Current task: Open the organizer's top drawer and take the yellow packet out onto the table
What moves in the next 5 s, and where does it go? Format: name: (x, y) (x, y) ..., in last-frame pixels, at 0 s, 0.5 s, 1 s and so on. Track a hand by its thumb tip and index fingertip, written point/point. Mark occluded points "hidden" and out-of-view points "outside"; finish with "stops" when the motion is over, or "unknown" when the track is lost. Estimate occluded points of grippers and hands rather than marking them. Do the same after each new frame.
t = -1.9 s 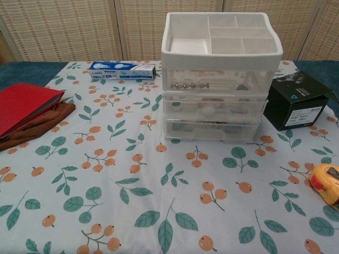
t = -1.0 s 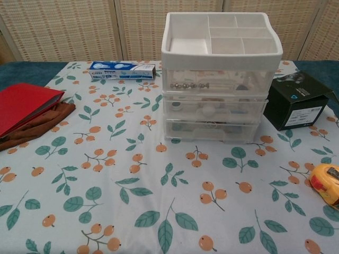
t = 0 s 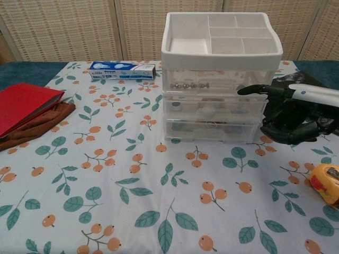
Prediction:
clear plastic drawer: (217, 76) (217, 76) (216, 75) (215, 76) (217, 80) (218, 85) (218, 85) (219, 88) (221, 95) (225, 103) (225, 105)
yellow packet: hidden hidden hidden hidden hidden (214, 69) (214, 69) (215, 72) (216, 78) (219, 85) (218, 87)
black and silver robot hand: (288, 141)/(237, 93) (245, 134)/(206, 87) (237, 133)/(199, 90) (233, 133)/(195, 92) (239, 140)/(196, 99) (256, 147)/(205, 101) (277, 127)/(226, 81) (288, 124)/(236, 89) (299, 136)/(242, 106) (314, 150)/(249, 116) (321, 151)/(256, 113)

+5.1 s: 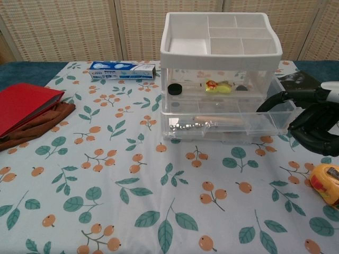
yellow packet: (218, 87) (218, 87) (218, 87) (218, 87) (218, 87) (219, 87) (230, 90) (233, 90) (236, 92) (226, 98) (224, 100)
black and silver robot hand: (323, 151)/(257, 112) (325, 104)/(263, 70) (291, 87)/(226, 68) (252, 106)/(198, 91) (241, 105)/(192, 91) (245, 104)/(198, 90) (265, 108)/(215, 96) (275, 101)/(224, 87) (282, 101)/(232, 88) (277, 109)/(222, 95) (284, 93)/(226, 79)

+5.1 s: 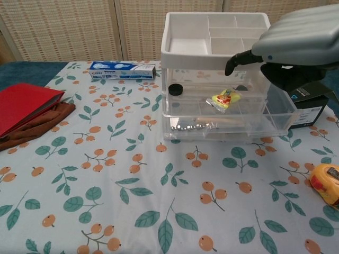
yellow packet: (224, 99) (224, 99) (224, 99) (224, 99) (224, 99) (224, 99) (222, 101) (217, 105) stops
black and silver robot hand: (286, 88)/(227, 75) (262, 93)/(219, 85) (255, 81)/(210, 70) (258, 74)/(213, 62) (255, 78)/(212, 66) (270, 88)/(229, 79) (272, 98)/(234, 91) (261, 106)/(225, 93) (254, 106)/(221, 71) (250, 97)/(215, 59) (243, 110)/(203, 86)

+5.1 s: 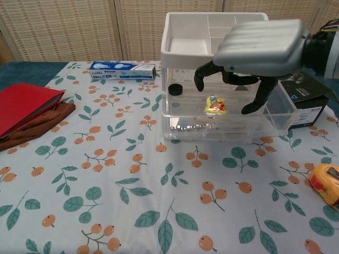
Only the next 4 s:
yellow packet: (216, 106) (216, 106) (224, 108) (222, 110) (219, 102) (231, 68) (303, 68) (325, 112) (283, 161)
black and silver robot hand: (242, 112)/(201, 91) (235, 113)/(207, 101) (233, 112)/(218, 106) (231, 111)/(222, 107) (229, 104)/(221, 99) (242, 70)/(233, 63) (308, 72)/(305, 61) (333, 118)/(328, 106) (312, 155)/(295, 139)

